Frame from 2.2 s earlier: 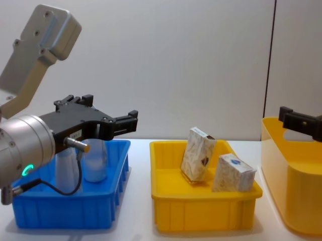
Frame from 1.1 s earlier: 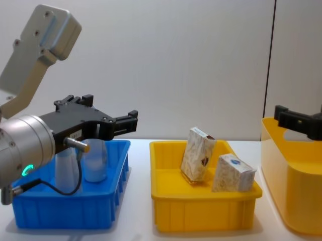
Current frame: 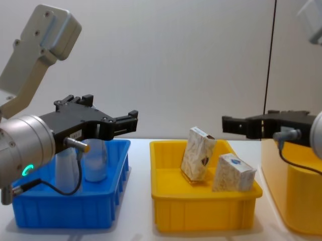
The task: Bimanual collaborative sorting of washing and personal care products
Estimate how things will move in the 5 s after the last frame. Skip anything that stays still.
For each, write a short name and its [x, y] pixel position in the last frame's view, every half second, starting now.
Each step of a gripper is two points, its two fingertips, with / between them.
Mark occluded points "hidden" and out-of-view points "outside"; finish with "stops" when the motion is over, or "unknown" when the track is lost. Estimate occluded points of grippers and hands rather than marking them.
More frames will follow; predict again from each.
white patterned soap box: [233, 180] [233, 180] [233, 180] [233, 180] [233, 180] [231, 180] [226, 178] [227, 171] [236, 145] [250, 107] [275, 112]
right gripper: [225, 123]/[270, 115] [214, 147]/[255, 139] [214, 163]/[251, 156] [217, 171]/[253, 163] [215, 176]/[251, 167] [213, 179]/[245, 170] [215, 178]/[235, 171] [219, 170]/[238, 165] [229, 143]/[247, 139] [244, 102]/[261, 99] [270, 103]/[283, 101]

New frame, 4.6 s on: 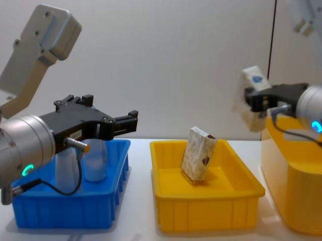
white patterned soap box: [253, 99] [280, 115] [307, 131] hidden hidden hidden hidden hidden hidden hidden hidden
left gripper: [89, 98]/[134, 114] [89, 98]/[134, 114] [89, 98]/[134, 114] [88, 98]/[133, 114] [87, 98]/[132, 114] [74, 98]/[121, 115] [44, 104]/[93, 117] [39, 118]/[86, 129] [43, 130]/[86, 140] [48, 142]/[86, 150] [53, 146]/[80, 151]
right gripper: [247, 94]/[264, 91] [275, 106]/[288, 103] [303, 117]/[312, 115] [310, 118]/[321, 116] [302, 113]/[321, 111] [298, 108]/[321, 106] stops

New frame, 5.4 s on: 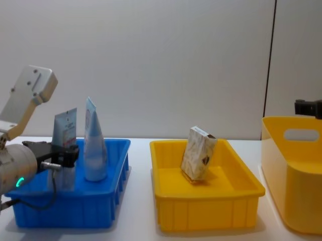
blue and white cleanser tube: [63, 157] [64, 127] [69, 87] [101, 64] [145, 53] [169, 48] [174, 47] [179, 46] stops
left gripper: [57, 147]/[74, 150] [57, 116]/[74, 118] [62, 78]/[78, 79] [95, 55]/[111, 56] [141, 41]/[156, 43] [165, 36]/[181, 38] [171, 35]/[187, 37] [177, 34]/[193, 35] stops
right gripper: [297, 106]/[321, 104] [297, 106]/[321, 104] [297, 106]/[321, 104] [297, 106]/[321, 104] [296, 106]/[321, 104] [284, 105]/[313, 100] [257, 101]/[289, 90] [230, 98]/[266, 80] [214, 98]/[246, 76] [201, 99]/[227, 73] [193, 96]/[217, 70]

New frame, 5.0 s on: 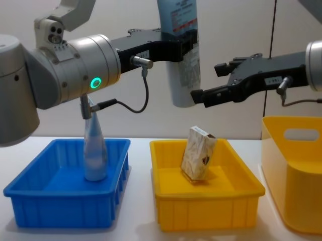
blue and white cleanser tube: [181, 46] [181, 46] [180, 47] [180, 48] [180, 53] [185, 56] [202, 53] [229, 48] [258, 78] [287, 107] [312, 135]
left gripper: [179, 34]/[194, 35] [179, 34]/[194, 35] [179, 34]/[194, 35] [177, 33]/[196, 35] [171, 30]/[202, 36] [166, 28]/[207, 36] stops
right gripper: [193, 96]/[217, 70] [185, 95]/[208, 72] [176, 93]/[199, 74] [169, 91]/[190, 75] [166, 89]/[183, 76] [170, 85]/[184, 75] [189, 79]/[202, 71] [216, 72]/[229, 67] [252, 89]/[262, 84] [287, 107]/[295, 101] [314, 122]/[321, 115]

